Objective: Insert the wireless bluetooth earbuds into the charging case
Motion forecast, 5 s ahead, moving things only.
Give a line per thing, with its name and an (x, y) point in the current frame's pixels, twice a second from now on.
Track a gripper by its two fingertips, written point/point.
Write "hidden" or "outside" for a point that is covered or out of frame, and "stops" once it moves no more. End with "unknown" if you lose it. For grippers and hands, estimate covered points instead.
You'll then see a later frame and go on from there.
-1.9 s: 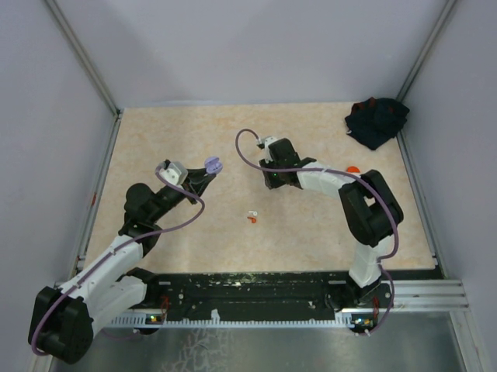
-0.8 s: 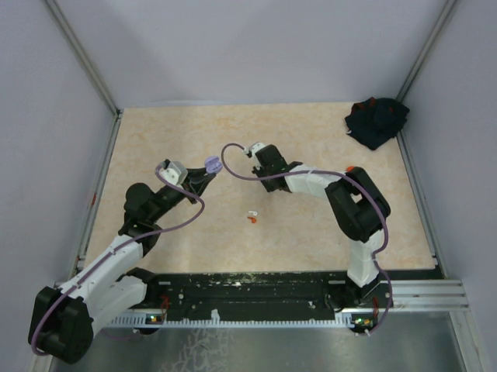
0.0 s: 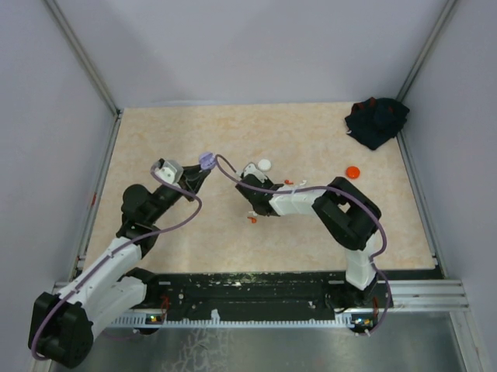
robot's right gripper: (278, 194)/(280, 193) (274, 203)/(276, 200) (271, 207)/(275, 201) (268, 209)/(273, 204) (273, 205)/(278, 201) (274, 205)/(275, 204) (269, 214)/(270, 213) (269, 204)/(273, 201) (272, 195)/(278, 192) stops

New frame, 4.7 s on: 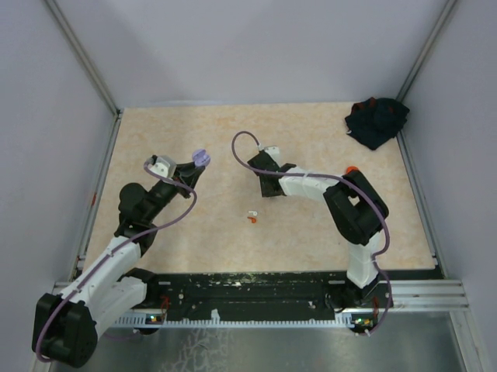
purple charging case: (201, 158) (201, 157) (204, 160) (215, 166) (222, 172) stops
robot's left gripper: (199, 163)/(202, 165) (199, 162)/(202, 164) (202, 164)/(205, 167) (212, 171)/(215, 174) (220, 177)/(222, 180) stops
robot's right gripper: (269, 192)/(275, 191) (269, 192)/(274, 191) (270, 191)/(274, 191) (267, 165)/(271, 164) (248, 155)/(251, 152) (225, 167)/(227, 164) (218, 175)/(220, 171) (216, 175)/(217, 171) stops

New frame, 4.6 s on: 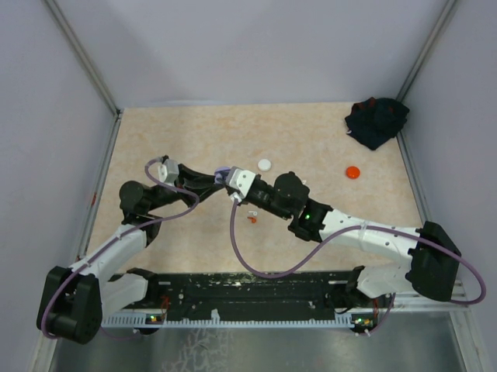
purple charging case: (222, 175) (223, 176) (224, 177) (226, 183) (225, 184) (226, 186) (225, 175) (206, 191) (187, 206) (178, 209) (175, 211)
robot's left gripper: (221, 178)/(222, 183) (221, 178)/(222, 182) (221, 179)/(223, 184) (224, 186)/(225, 190) (225, 188)/(225, 193) (226, 187)/(226, 191) (223, 177)/(224, 179) (205, 199)/(207, 199) (184, 212)/(186, 210) (168, 218)/(177, 208) (158, 210)/(173, 197)
robot's right gripper: (217, 177)/(219, 173) (216, 182)/(220, 172) (216, 182)/(223, 165) (226, 178)/(233, 160) (221, 195)/(225, 182) (224, 192)/(227, 177) (252, 180)/(264, 166) (272, 197)/(287, 187) (281, 206)/(297, 197) stops

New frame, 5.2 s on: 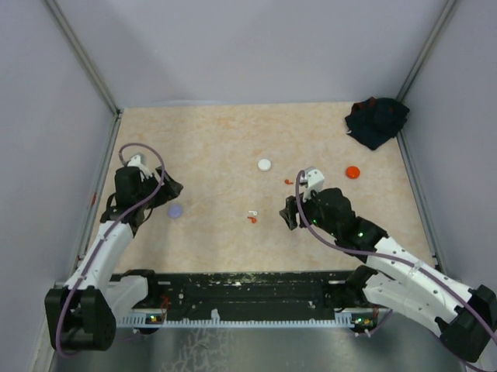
white charging case: (265, 165) (265, 165) (265, 165) (265, 165) hidden (262, 172) (259, 179) (254, 183) (251, 181) stops
robot's left gripper: (164, 194)/(181, 186) (204, 180)/(220, 183) (232, 168)/(246, 177) (249, 158)/(260, 170) (260, 160)/(268, 171) (262, 164)/(268, 172) (254, 175)/(260, 184) (255, 171)/(261, 183) (249, 168)/(255, 182) (248, 174)/(254, 189) (249, 174)/(255, 189)
robot's right gripper: (281, 211)/(297, 202) (279, 211)/(299, 202) (281, 207)/(305, 198) (285, 203)/(310, 197) (285, 203)/(311, 197) (285, 203)/(311, 197) (284, 206)/(308, 199) (278, 192)/(301, 186) (264, 183)/(282, 175) (252, 181)/(267, 175) (248, 177)/(260, 172)

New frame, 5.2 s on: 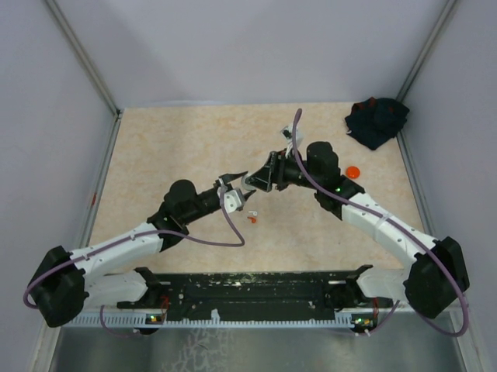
white charging case: (248, 183) (248, 181) (248, 181) (255, 177) (259, 177) (258, 179) (254, 180) (252, 185) stops
robot's left gripper: (250, 174)/(256, 189) (250, 174)/(256, 189) (250, 173)/(256, 188) (248, 173)/(257, 193) (251, 173)/(257, 195) (253, 180)/(254, 196) (249, 180)/(250, 194) (249, 182)/(249, 193) (249, 184)/(249, 192) stops
robot's right gripper: (247, 179)/(257, 175) (248, 183)/(253, 180) (250, 181)/(252, 180) (256, 178)/(259, 175) (263, 179)/(265, 175) (261, 181)/(262, 176) (255, 183)/(256, 178) (252, 188)/(252, 182) stops

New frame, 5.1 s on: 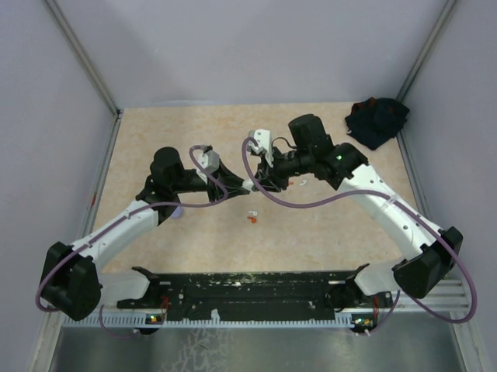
robot's right gripper: (252, 187)/(253, 181) (254, 188)/(254, 181) (260, 181)/(262, 172) (259, 187)/(263, 170) (255, 190)/(258, 176) (254, 190)/(254, 188) stops

